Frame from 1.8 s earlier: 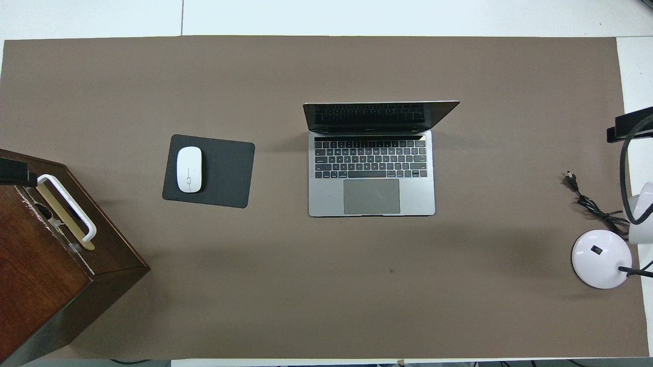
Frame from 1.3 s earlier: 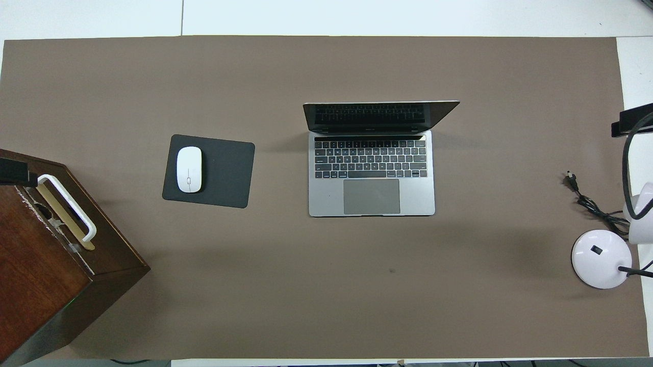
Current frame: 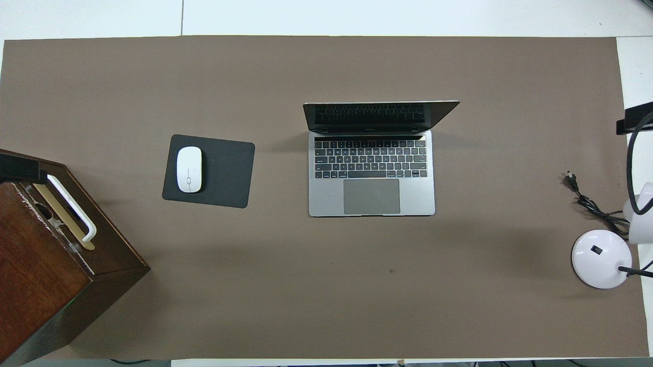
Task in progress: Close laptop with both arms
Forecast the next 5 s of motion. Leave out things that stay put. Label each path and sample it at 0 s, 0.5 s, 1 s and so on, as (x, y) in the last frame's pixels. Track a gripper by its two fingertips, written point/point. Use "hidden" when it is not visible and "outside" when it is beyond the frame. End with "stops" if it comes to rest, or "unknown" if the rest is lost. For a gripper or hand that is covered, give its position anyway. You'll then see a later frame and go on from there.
robot's left gripper: (38, 177)/outside (25, 180)/(8, 182) (25, 177)/(25, 177) (95, 173)/(94, 173) (160, 185)/(160, 185) (219, 193)/(219, 193) (250, 189)/(249, 188) (271, 187)/(271, 187) (286, 190)/(286, 190) (295, 186)/(295, 186) (306, 184)/(305, 184)
robot's right gripper: outside/(622, 127) outside/(621, 120) (633, 97)/(631, 97) (613, 56)/(613, 56) (565, 27)/(565, 27) (523, 30)/(523, 30) (479, 29)/(478, 29) (432, 35)/(432, 35) (438, 33)/(438, 33) (439, 34)/(439, 34) (434, 44)/(433, 44)

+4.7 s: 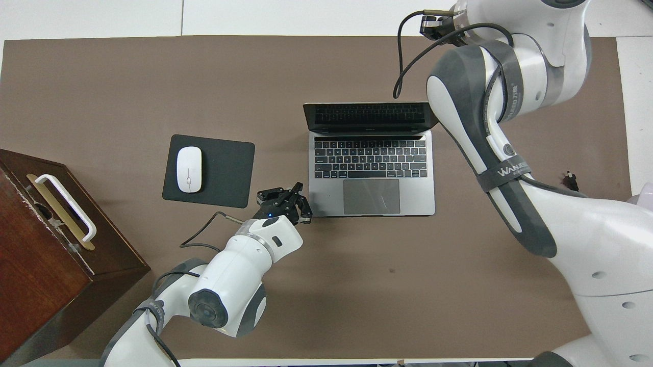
robot's left gripper: (300, 183)/(300, 183) (311, 188)/(311, 187) (318, 192)/(317, 192) (321, 196)/(321, 196) (321, 196)/(320, 196) (317, 194)/(317, 194) stops
robot's right gripper: (439, 38)/(439, 38) (434, 51)/(433, 51) (436, 68)/(435, 68) (434, 77)/(434, 77) (435, 78)/(434, 78) (434, 78)/(434, 78) (432, 78)/(432, 78) (433, 80)/(432, 80) (424, 88)/(423, 88) (414, 108)/(414, 108) (408, 134)/(407, 133)

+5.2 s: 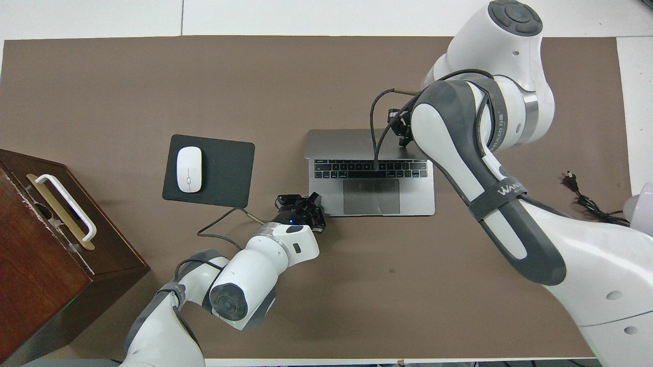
robot's right gripper: (402, 141)/(402, 141) (393, 150)/(393, 150) (389, 154)/(388, 154) (384, 158)/(384, 157) (384, 160)/(383, 159) (383, 160)/(383, 160) (383, 160)/(383, 160) (384, 161)/(384, 160) (388, 160)/(388, 159) (405, 152)/(405, 151) (421, 145)/(420, 145)

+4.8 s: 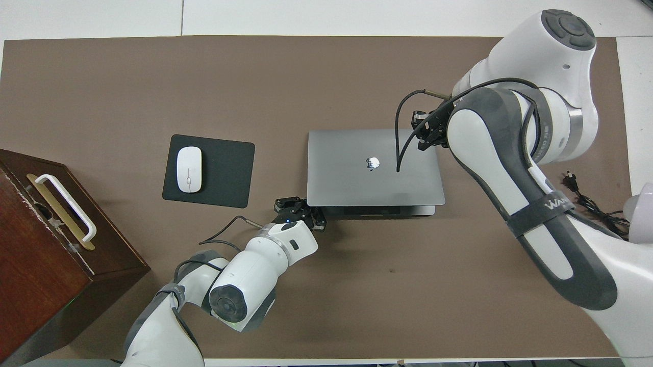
robot's left gripper: (316, 194)/(315, 194) (314, 206)/(313, 206) (296, 229)/(296, 229) (253, 237)/(253, 237) (224, 234)/(205, 230) (176, 226)/(125, 220) (71, 215)/(14, 215) (15, 211)/outside outside (19, 178)/outside (50, 185)/outside
robot's right gripper: (421, 145)/(420, 145) (429, 140)/(428, 140) (511, 116)/(511, 116) (598, 120)/(572, 118) (638, 132)/(584, 128) (633, 139)/(580, 132) (628, 141)/(575, 134) stops

